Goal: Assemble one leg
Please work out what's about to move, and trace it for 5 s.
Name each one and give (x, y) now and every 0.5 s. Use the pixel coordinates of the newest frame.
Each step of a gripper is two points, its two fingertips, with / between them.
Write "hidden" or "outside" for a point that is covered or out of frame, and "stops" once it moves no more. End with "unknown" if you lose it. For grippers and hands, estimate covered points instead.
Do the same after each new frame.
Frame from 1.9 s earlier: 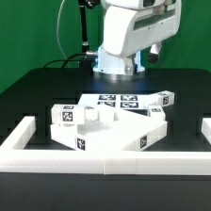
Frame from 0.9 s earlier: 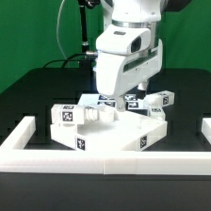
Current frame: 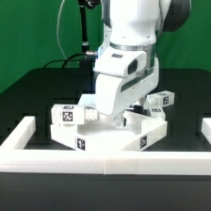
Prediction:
white square tabletop: (109, 131) (108, 132) (115, 133) (126, 134) (139, 134) (156, 135) (168, 136) stops
white table leg with tags: (74, 114) (72, 115) (78, 118) (88, 121) (97, 123) (109, 127) (102, 137) (94, 141) (86, 145) (83, 147) (83, 147)
white table leg with tags: (157, 115) (158, 115) (160, 115) (161, 115) stops
gripper: (122, 125)/(136, 114) (127, 121)/(131, 118) (129, 119)/(130, 118) (136, 118)/(136, 117) (147, 121)/(147, 119) (153, 121)/(153, 120) (162, 123)/(162, 122) (162, 111)/(160, 105) (117, 96)/(123, 89) (103, 97)/(112, 90) (78, 94)/(100, 90)

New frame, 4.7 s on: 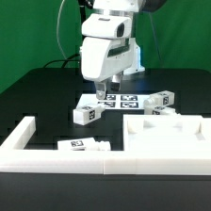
white table leg with tags: (89, 113) (89, 113) (89, 113) (89, 113) (89, 113) (89, 113) (89, 113) (89, 113) (89, 113) (92, 111) (109, 94)
gripper: (100, 98)/(112, 91) (68, 93)/(94, 90) (67, 93)/(97, 93) (67, 96)/(95, 99) (70, 102)/(92, 107) (66, 106)/(89, 111) (67, 105)/(90, 109) (72, 106)/(95, 110) (74, 111)/(97, 115) (81, 112)/(91, 114) (106, 84)/(118, 86)

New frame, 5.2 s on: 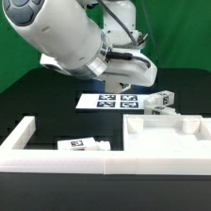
white table leg with tags: (119, 84) (118, 96) (132, 96) (154, 96) (172, 99) (189, 103) (197, 107) (205, 113) (209, 119) (208, 123) (209, 126)
gripper: (109, 87)/(121, 89) (112, 94)/(125, 94) (121, 94)/(136, 94) (140, 90)/(156, 90) (180, 87)/(198, 86) (183, 93)/(201, 92) (186, 97)/(204, 96) (198, 105)/outside (200, 109)/outside (200, 114)/outside (191, 108)/outside

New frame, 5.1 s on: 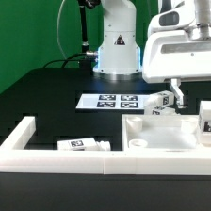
gripper: (188, 105)/outside (188, 104)/outside (184, 114)/outside (195, 116)/outside (197, 115)/outside (198, 114)/outside (202, 113)/outside (191, 113)/outside (186, 113)/outside (191, 114)/outside (200, 114)/outside

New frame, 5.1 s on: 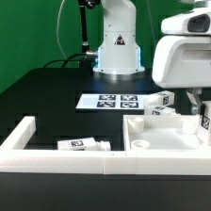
gripper: (203, 114)/outside (203, 113)/outside (204, 113)/outside (198, 111)/outside (192, 113)/outside (190, 114)/outside (193, 116)/outside (200, 115)/outside (200, 115)/outside (202, 114)/outside (204, 113)/outside

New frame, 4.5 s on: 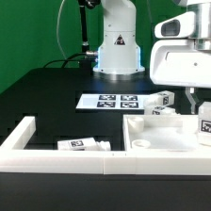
gripper: (202, 114)/outside (204, 113)/outside (197, 112)/outside (198, 112)/outside (198, 113)/outside (196, 114)/outside (203, 113)/outside (202, 112)/outside (205, 112)/outside (197, 111)/outside (193, 114)/outside

